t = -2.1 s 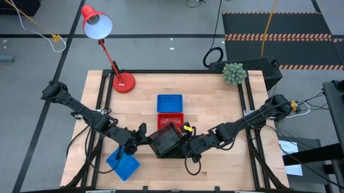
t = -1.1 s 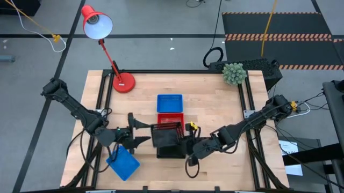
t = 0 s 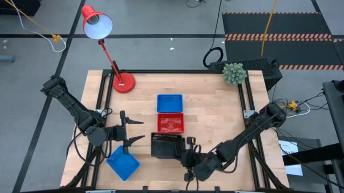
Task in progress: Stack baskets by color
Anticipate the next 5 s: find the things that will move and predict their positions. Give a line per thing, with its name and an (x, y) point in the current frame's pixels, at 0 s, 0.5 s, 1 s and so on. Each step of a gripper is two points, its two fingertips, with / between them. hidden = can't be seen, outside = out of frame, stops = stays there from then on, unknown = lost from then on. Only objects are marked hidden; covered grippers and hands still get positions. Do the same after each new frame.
robot's left gripper: (144, 123)/(145, 136) (144, 123)/(145, 136) (144, 123)/(145, 136) (144, 123)/(145, 136) (144, 123)/(145, 136) (144, 123)/(145, 136) (144, 123)/(145, 136) (144, 123)/(145, 136) (145, 131)/(144, 144) (135, 148)/(131, 160) (125, 163)/(119, 174)
robot's right gripper: (174, 156)/(174, 156) (174, 157)/(174, 156) (177, 158)/(177, 158) (179, 157)/(179, 156) (178, 157)/(178, 157) (178, 157)/(178, 156) (179, 156)/(179, 154) (176, 161)/(176, 156) (178, 164)/(178, 158) (185, 161)/(184, 156) (183, 156)/(182, 151)

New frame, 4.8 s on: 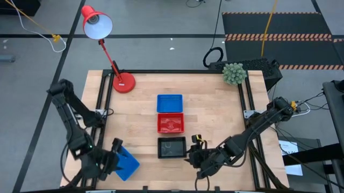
blue plastic basket: (123, 163) (123, 163) (123, 163) (123, 163) (123, 158) (124, 157) (125, 155) (134, 144) (147, 123) (157, 104) (165, 89)
robot's left gripper: (128, 157)/(123, 169) (120, 164)/(114, 174) (115, 162)/(109, 172) (113, 163)/(109, 169) (112, 164)/(111, 165) (114, 162)/(112, 166) (113, 163)/(113, 163) (121, 152)/(121, 152) (136, 127)/(136, 128) (147, 104)/(147, 104) (159, 98)/(159, 98)
robot's right gripper: (184, 159)/(183, 154) (182, 154)/(181, 149) (181, 154)/(181, 149) (181, 154)/(180, 149) (181, 154)/(180, 149) (181, 154)/(180, 149) (181, 154)/(180, 149) (181, 154)/(181, 149) (188, 146)/(188, 145) (191, 140)/(191, 140) (196, 134)/(196, 134)

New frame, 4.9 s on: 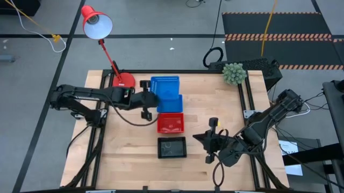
blue plastic basket: (164, 88) (167, 91) (170, 93) (170, 96) (169, 99) (168, 99) (168, 101) stops
robot's left gripper: (157, 97)/(157, 97) (162, 103)/(162, 103) (164, 103)/(164, 104) (164, 107)/(164, 107) (163, 108)/(163, 108) (162, 108)/(162, 108) (162, 106)/(162, 108) (162, 106)/(162, 108) (162, 104)/(162, 109) (157, 102)/(157, 106) (153, 102)/(153, 103)
robot's right gripper: (193, 136)/(193, 136) (204, 128)/(204, 128) stops

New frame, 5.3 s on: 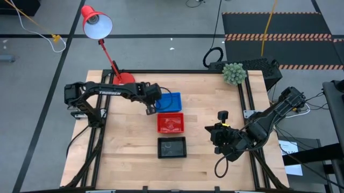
robot's left gripper: (153, 100)/(153, 100) (157, 98)/(157, 99) (156, 98)/(156, 98) (152, 118)/(152, 118) (148, 119)/(148, 119) (148, 116)/(148, 117) (146, 121)/(146, 121) (146, 122)/(146, 122) (144, 123)/(144, 123) (138, 121)/(138, 121) (135, 120)/(135, 120)
robot's right gripper: (205, 127)/(205, 127) (205, 127)/(205, 127) (205, 126)/(205, 126) (207, 131)/(207, 131) (214, 127)/(214, 127) (212, 124)/(212, 124) (211, 125)/(211, 125) (213, 124)/(213, 124) stops

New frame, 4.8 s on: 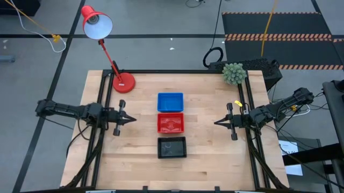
robot's right gripper: (214, 123)/(214, 123) (216, 123)/(216, 123) (219, 126)/(219, 126) (218, 121)/(218, 121) (216, 117)/(216, 117) (215, 115)/(215, 115) stops

